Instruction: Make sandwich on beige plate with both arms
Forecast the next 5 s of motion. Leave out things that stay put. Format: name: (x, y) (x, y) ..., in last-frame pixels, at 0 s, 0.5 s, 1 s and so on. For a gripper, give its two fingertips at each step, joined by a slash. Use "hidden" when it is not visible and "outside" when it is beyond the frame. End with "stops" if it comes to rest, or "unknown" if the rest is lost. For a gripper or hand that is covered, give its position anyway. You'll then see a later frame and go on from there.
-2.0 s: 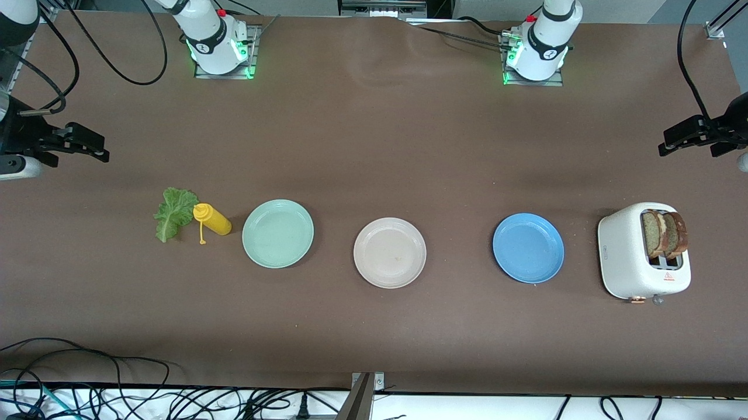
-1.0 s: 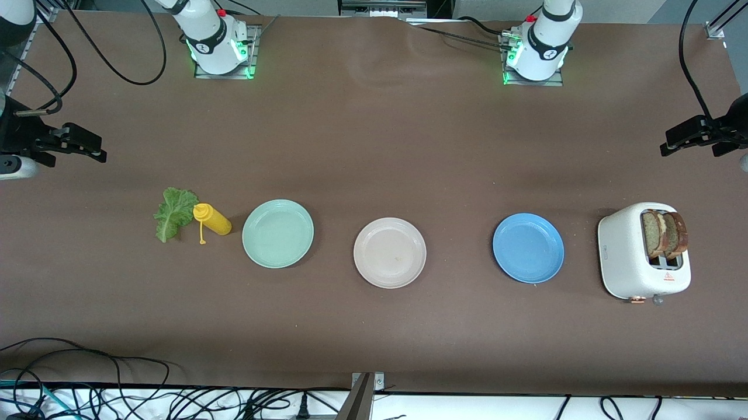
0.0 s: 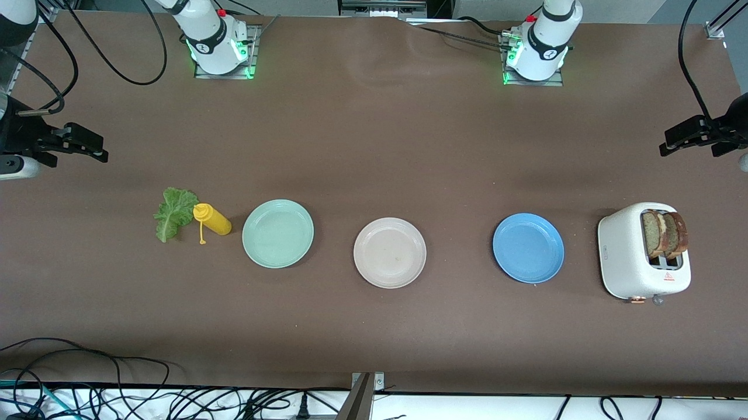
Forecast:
robot's left gripper: (662, 151)/(711, 151) (662, 151)/(710, 152) (651, 173)/(696, 172) (647, 210)/(689, 208) (639, 230)/(678, 227) (637, 236)/(675, 235) (638, 239)/(675, 240) (637, 240)/(668, 241) (636, 240)/(665, 242) (644, 240)/(661, 242) (651, 241)/(657, 242)

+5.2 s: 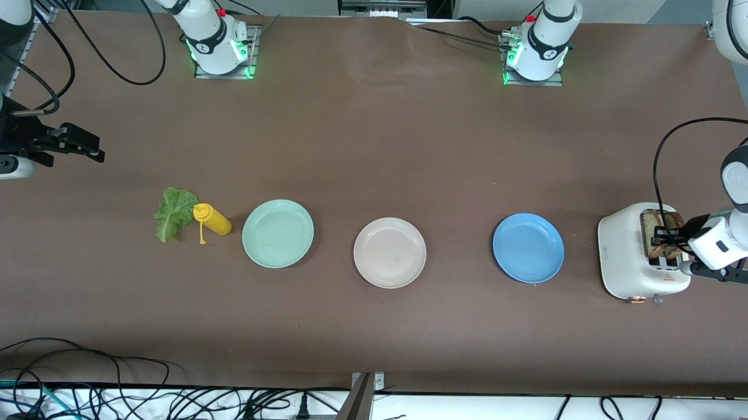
slice of bread: (653, 234) (662, 238) (670, 243) (665, 252) (604, 257) (529, 251) (480, 241) (446, 241) (409, 248) (393, 253) (386, 257)
robot's left gripper: (653, 242)/(658, 242) (667, 244)/(671, 245) (687, 245)/(691, 246) (678, 253)/(682, 253) (619, 258)/(622, 258) (537, 256)/(539, 256) (490, 246)/(491, 246) (461, 244)/(462, 244) (423, 254)/(424, 253) (403, 258)/(405, 257) (397, 261)/(399, 260)

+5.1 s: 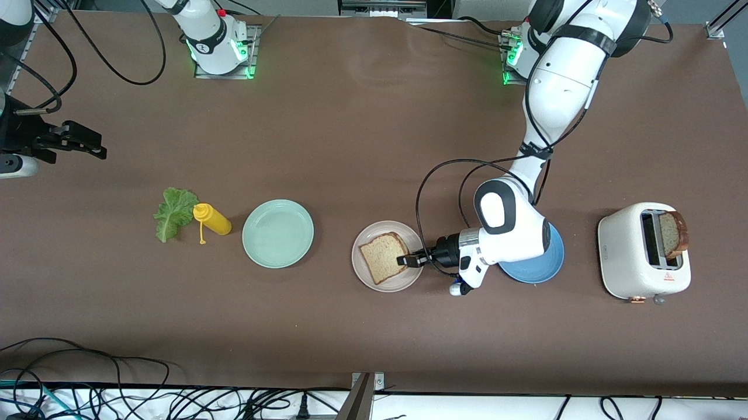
robot's left gripper: (397, 261)/(399, 260) (396, 263)/(408, 259) (413, 268)/(434, 264) (446, 270)/(470, 268) (509, 260)/(537, 261) (566, 241)/(602, 243) (608, 221)/(648, 221) (636, 181)/(682, 183) (648, 154)/(695, 156) (647, 139)/(694, 145) (649, 138)/(697, 145)
robot's right gripper: (56, 159)/(103, 155) (58, 157)/(104, 153) (59, 157)/(105, 153) (61, 157)/(108, 152) (64, 156)/(110, 151) (69, 157)/(115, 152) (82, 204)/(121, 204) (125, 217)/(158, 218) (139, 220)/(167, 222) (154, 221)/(162, 222) (158, 222)/(158, 222)

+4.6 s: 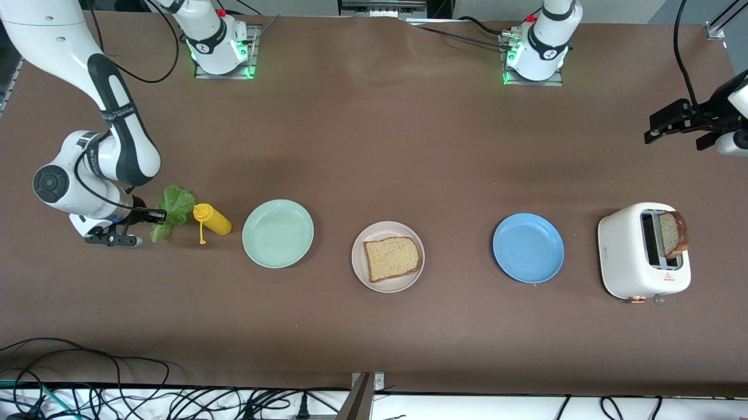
green lettuce leaf: (173, 211) (173, 211) (173, 214) (173, 217) (169, 214) (163, 206) (171, 200) (262, 206) (349, 213) (384, 237) (390, 245)
robot's right gripper: (157, 221)/(159, 222) (156, 222)/(160, 223) (158, 223)/(166, 225) (160, 227)/(161, 227) (151, 233)/(152, 233) (133, 228)/(134, 228) (148, 215)/(149, 215) (246, 204)/(247, 204) (332, 222)/(334, 223) (366, 247)/(366, 248) (373, 246)/(377, 252)

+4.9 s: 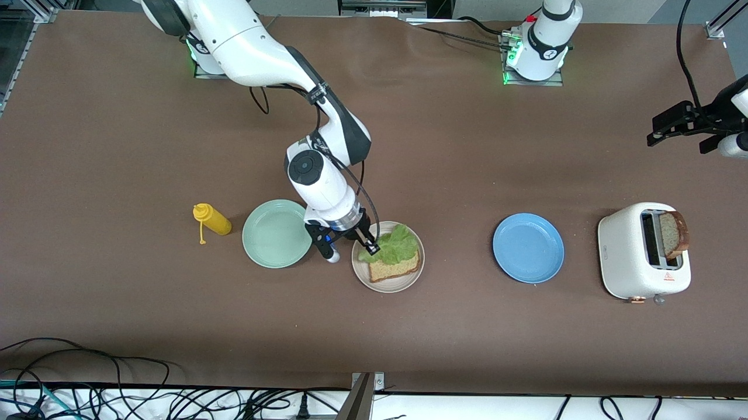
robot's right gripper: (373, 249)/(375, 252) (362, 239)/(378, 258) (311, 220)/(341, 238) (237, 209)/(276, 219) (208, 209)/(249, 215) (139, 197)/(179, 196) (103, 194)/(134, 179) (127, 205)/(147, 179) (162, 217)/(174, 187) (184, 227)/(195, 198) (186, 228)/(198, 198)

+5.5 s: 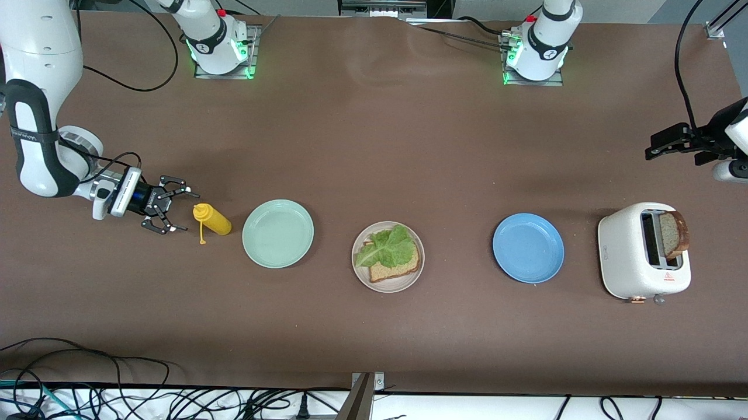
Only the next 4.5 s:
yellow mustard bottle: (213, 219) (213, 219) (213, 219) (214, 219) (218, 217) (218, 216) (206, 221) (208, 229) (244, 236) (280, 236)
robot's left gripper: (648, 155)/(694, 160) (647, 155)/(693, 160) (647, 155)/(693, 160) (647, 155)/(693, 160) (647, 155)/(693, 160) (647, 155)/(693, 160) (647, 155)/(693, 160) (647, 155)/(693, 160) (649, 157)/(694, 161) (661, 163)/(706, 165)
robot's right gripper: (186, 228)/(198, 198) (188, 228)/(199, 198) (207, 226)/(216, 196) (210, 226)/(219, 197) (216, 228)/(224, 199) (224, 220)/(227, 211) (211, 226)/(212, 221) (210, 232)/(211, 230) (240, 234)/(242, 232) (273, 232)/(274, 230)

